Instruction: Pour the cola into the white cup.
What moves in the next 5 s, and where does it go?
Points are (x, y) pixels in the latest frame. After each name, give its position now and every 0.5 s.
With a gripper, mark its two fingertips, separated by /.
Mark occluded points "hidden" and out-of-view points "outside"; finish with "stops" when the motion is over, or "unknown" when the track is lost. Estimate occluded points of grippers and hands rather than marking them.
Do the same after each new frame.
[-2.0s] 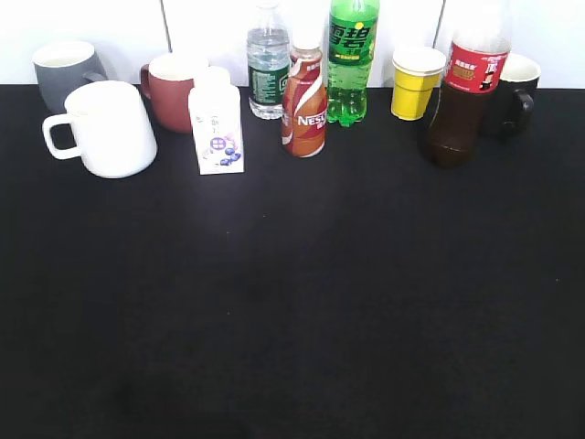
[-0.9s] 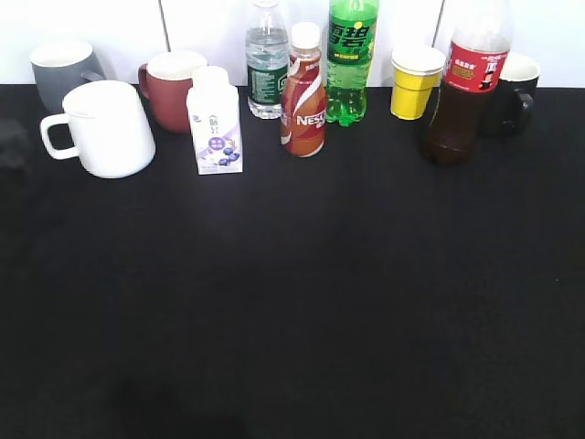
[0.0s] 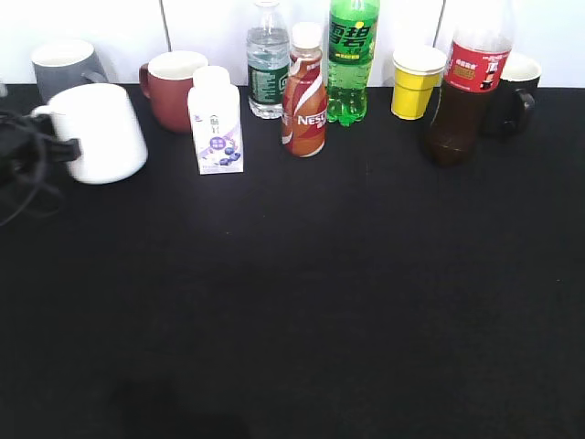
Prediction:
white mug: (94, 134) (63, 153) (67, 156) (69, 156) (76, 163) (127, 187) (166, 211) (164, 222) stops
cola bottle with red label: (470, 80) (470, 80) (470, 80) (470, 77) (472, 63) (377, 72) (293, 93) (288, 108) (287, 108) (286, 104) (287, 102)
robot's left gripper: (51, 120)/(54, 120) (6, 124)/(9, 124) (19, 125)/(22, 126) (19, 123)/(21, 123) (19, 123)/(22, 123) (108, 152)/(110, 153) (139, 164)/(141, 165) (132, 167)/(135, 168) stops
robot's right gripper: outside outside (555, 120)/outside (438, 93)/(488, 91) (426, 98)/(455, 93) (353, 45)/(385, 27) (295, 109)/(309, 70) (310, 106)/(315, 67) (315, 85)/(317, 47) (316, 80)/(317, 43) (316, 78)/(318, 41)

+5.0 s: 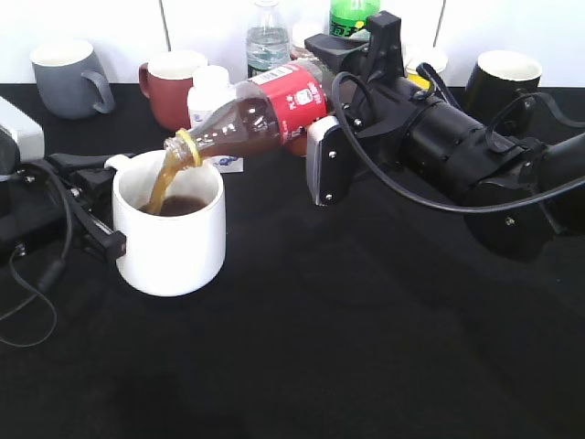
white mug: (165, 222) (163, 206) (121, 176) (99, 151) (105, 136) (107, 131) stops
cola bottle with red label: (287, 102) (293, 90) (362, 57) (421, 47) (469, 67) (487, 58) (473, 68) (472, 74) stops
robot's left gripper: (135, 166)/(137, 167) (133, 150)/(135, 152) (98, 126)/(100, 127) (40, 120)/(42, 120) (60, 115)/(64, 116) (19, 162)/(45, 163) outside/(19, 96) outside/(21, 100) outside/(10, 213) outside outside
robot's right gripper: (316, 78)/(318, 41) (314, 83)/(321, 44) (301, 76)/(332, 65) (427, 101)/(465, 98) (431, 106)/(469, 102) (460, 77)/(499, 76) (439, 95)/(469, 94) (445, 118)/(494, 117) (485, 216)/(538, 208) outside outside

